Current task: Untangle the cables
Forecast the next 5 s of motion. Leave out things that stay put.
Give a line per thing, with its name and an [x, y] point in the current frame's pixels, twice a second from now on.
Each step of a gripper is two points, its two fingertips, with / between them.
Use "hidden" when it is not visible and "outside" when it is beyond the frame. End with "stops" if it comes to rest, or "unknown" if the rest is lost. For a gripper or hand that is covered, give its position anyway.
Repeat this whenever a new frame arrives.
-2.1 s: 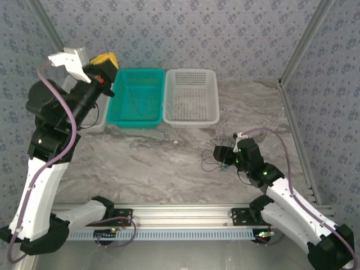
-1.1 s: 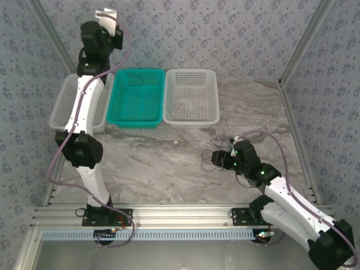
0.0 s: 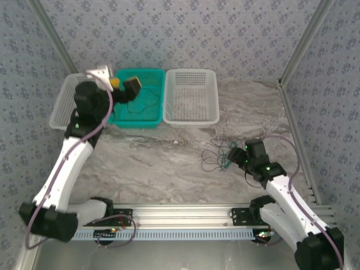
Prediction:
thin black cable: [214, 159] [212, 159] [209, 158] [200, 149] [194, 151] [189, 154] [186, 158] [182, 159] [180, 159] [172, 157] [157, 151]
thin black cable: [222, 147] [220, 147] [213, 146] [200, 140] [198, 147] [195, 154] [197, 164] [195, 167] [196, 167] [203, 164] [218, 157]
green cable: [226, 157] [224, 156] [219, 151] [206, 138] [201, 140] [195, 142] [206, 160] [203, 167] [203, 167] [210, 165] [217, 159]
green cable: [226, 155] [225, 155] [220, 149] [207, 138] [202, 140] [197, 143] [207, 160] [204, 166] [204, 167] [210, 165] [218, 159]
robot's left gripper: [119, 80]/[137, 79] [138, 132]/[153, 135] [136, 139]/[151, 141] [144, 138]/[157, 141] [165, 140]/[170, 140] [166, 141]/[166, 141] [153, 142]/[153, 142] [156, 140]/[156, 140] [154, 140]/[154, 140] [126, 137]/[126, 137] [84, 136]/[84, 136]
robot's right gripper: [232, 154]/[244, 162] [227, 151]/[234, 157] [225, 152]/[226, 152] [206, 144]/[207, 144] [189, 147]/[189, 147] [189, 145]/[190, 145] [212, 156]/[215, 157] [203, 148]/[215, 150] [200, 155]/[211, 158] [212, 154]/[212, 154] [233, 151]/[235, 152]

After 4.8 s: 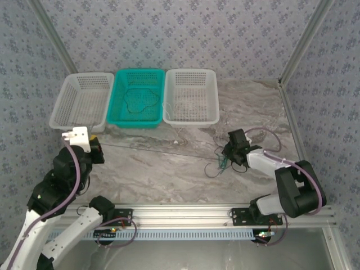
thin black cable: [157, 150] [157, 151] [159, 152] [162, 152] [169, 151] [179, 151] [187, 158] [188, 158] [207, 156] [247, 140] [220, 147]
thin black cable: [220, 156] [215, 158] [211, 157] [205, 157] [184, 153] [186, 152] [189, 157] [188, 157] [212, 157] [255, 146] [229, 143]
green cable: [223, 160] [207, 157] [206, 158] [204, 158] [183, 156] [187, 155] [180, 153] [168, 146] [142, 149] [131, 153] [143, 165]
green cable: [224, 160] [210, 156] [208, 157] [206, 157] [186, 153] [191, 154] [183, 154] [179, 150] [194, 155] [256, 151] [219, 157]
robot's left gripper: [94, 136]/[94, 136] [99, 135]/[99, 135] [122, 131]/[122, 131] [121, 132]/[121, 132] [129, 137]/[139, 138] [168, 150]/[179, 156] [183, 148]/[183, 148] [169, 147]/[169, 148] [130, 150]/[130, 150] [131, 154]/[132, 154] [151, 150]/[162, 155]
robot's right gripper: [229, 152]/[230, 153] [225, 146]/[236, 152] [184, 166]/[197, 150] [173, 155]/[173, 155] [184, 122]/[184, 121] [179, 125]/[179, 125] [184, 122]/[184, 122] [216, 130]/[217, 131] [266, 131]/[267, 132] [261, 122]/[261, 122] [219, 109]/[219, 109]

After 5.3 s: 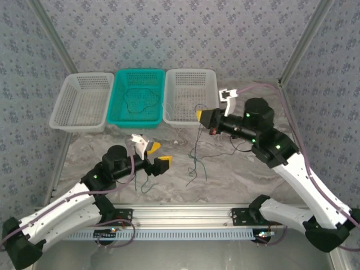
thin black cable: [195, 155] [189, 155] [182, 157] [176, 157] [174, 152] [172, 145] [168, 127] [130, 52] [124, 59] [130, 83] [134, 97]
green cable: [198, 166] [193, 166] [188, 166] [184, 165] [189, 161] [197, 155] [204, 152] [209, 154] [210, 155] [211, 151] [212, 147]
robot's left gripper: [161, 146]/[172, 157] [190, 145]/[198, 153] [189, 139]/[189, 139] [185, 134]/[185, 134] [182, 133]/[182, 133] [155, 121]/[156, 121] [131, 80]/[131, 80] [107, 1]/[108, 1] [118, 9]/[118, 9] [125, 80]/[128, 79] [116, 77]/[130, 73]
robot's right gripper: [198, 113]/[198, 113] [180, 119]/[181, 119] [194, 125]/[207, 122] [189, 155]/[201, 152] [170, 156]/[178, 153] [202, 157]/[202, 157] [213, 157]/[213, 157] [220, 163]/[220, 163] [221, 164]/[221, 164] [222, 164]/[223, 164] [224, 162]/[224, 162]

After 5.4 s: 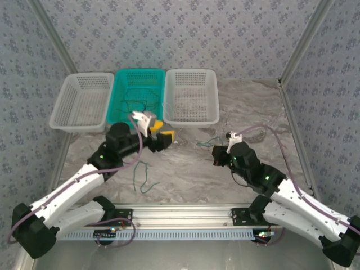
thin black cable: [211, 153] [200, 162] [191, 170] [189, 175] [189, 175] [189, 174] [180, 162] [158, 120] [141, 68] [139, 90] [137, 106]
green cable: [212, 143] [208, 138] [219, 142] [239, 158] [238, 163] [242, 161] stops
robot's left gripper: [162, 123]/[173, 131] [166, 139]/[176, 148] [177, 149]/[186, 160] [179, 153]/[190, 162] [163, 159]/[174, 164] [168, 163]/[168, 163] [172, 139]/[172, 139] [150, 64]/[150, 64] outside [118, 57]/[118, 57] [112, 77]/[126, 75]
robot's right gripper: [214, 147]/[215, 147] [205, 140]/[206, 140] [232, 138]/[233, 138] [241, 161]/[242, 161] [237, 144]/[251, 153] [231, 144]/[244, 153] [231, 143]/[244, 152] [231, 143]/[243, 152] [230, 145]/[242, 154] stops

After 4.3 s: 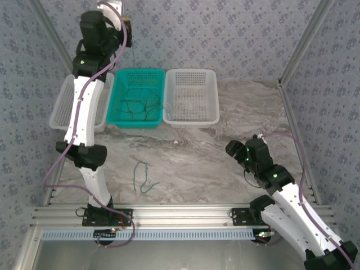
thin black cable: [141, 82] [138, 103] [137, 107] stops
green cable: [242, 161] [242, 161] [242, 161] [242, 160] [239, 157] [220, 138] [205, 126] [202, 122] [196, 124] [187, 129] [177, 122]
robot's left gripper: [125, 20]/[125, 20] [116, 84]/[126, 83] [129, 79]/[144, 80] [177, 148]/[186, 160] [173, 153]/[183, 162] [179, 151]/[189, 160] [193, 142]/[203, 153] [201, 126]/[212, 137] [200, 129]/[200, 129] [141, 128]/[141, 128] [135, 120]/[135, 120]
robot's right gripper: [230, 145]/[242, 154] [229, 146]/[241, 155] [231, 147]/[243, 157] [248, 153]/[261, 167] [252, 164]/[252, 164] [231, 140]/[231, 140] [212, 131]/[213, 132] [208, 131]/[208, 131] [219, 130]/[220, 131] [236, 137]/[236, 137] [222, 136]/[227, 137]

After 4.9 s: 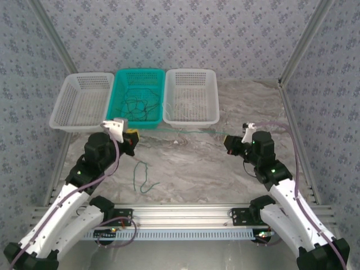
green cable: [181, 132] [159, 82] [107, 69] [82, 77] [89, 98] [90, 107] stops
robot's left gripper: [136, 130]/[137, 130] [119, 68]/[119, 68] [79, 58]/[79, 58] [43, 70]/[43, 70] [53, 99]/[68, 88] [79, 110]/[88, 96] [135, 155]/[145, 147] [141, 174]/[152, 171] [146, 180]/[150, 180] [148, 178]/[148, 178] [135, 144]/[135, 144]
robot's right gripper: [225, 137]/[227, 137] [211, 130]/[224, 133] [212, 134]/[225, 136] [208, 135]/[222, 137] [211, 137]/[224, 138] [212, 137]/[225, 140] [202, 144]/[217, 147] [200, 145]/[216, 148] [201, 145]/[216, 148] [200, 145]/[216, 148] [179, 155]/[193, 152]

